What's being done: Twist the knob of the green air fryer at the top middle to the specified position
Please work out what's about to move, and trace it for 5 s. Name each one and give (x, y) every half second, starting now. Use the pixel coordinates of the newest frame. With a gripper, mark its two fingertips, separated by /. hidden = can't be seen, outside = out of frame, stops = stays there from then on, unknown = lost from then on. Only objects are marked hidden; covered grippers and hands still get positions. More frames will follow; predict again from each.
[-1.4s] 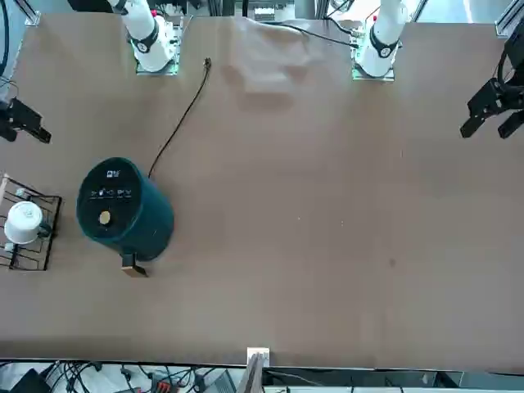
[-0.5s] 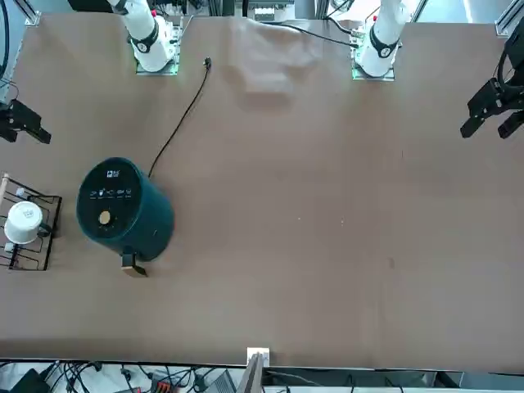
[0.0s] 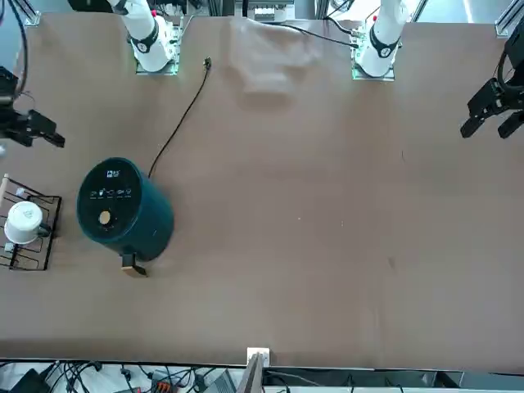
left gripper: (62, 144)/(28, 143) (79, 166)/(48, 167) (96, 188)/(68, 190) (111, 205)/(84, 208) (113, 209)/(89, 212) (114, 213)/(92, 216) (114, 215)/(93, 217) (114, 216)/(94, 218) (114, 216)/(95, 219) stops

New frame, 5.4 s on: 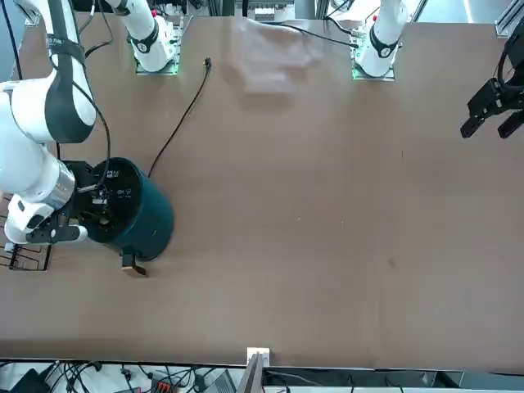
left gripper: (111, 218)/(99, 219) (110, 216)/(99, 220) (108, 214)/(100, 221) (107, 212)/(101, 223) (105, 211)/(101, 223) (103, 211)/(99, 223) (106, 205)/(99, 229) (106, 202)/(97, 233) (107, 196)/(90, 222) (95, 181)/(70, 195) (81, 171)/(50, 171)

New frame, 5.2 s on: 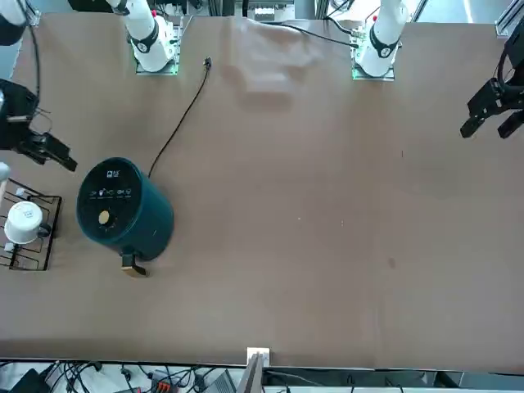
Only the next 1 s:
left gripper: (73, 168)/(41, 161) (59, 163)/(27, 156) (52, 147)/(19, 140)

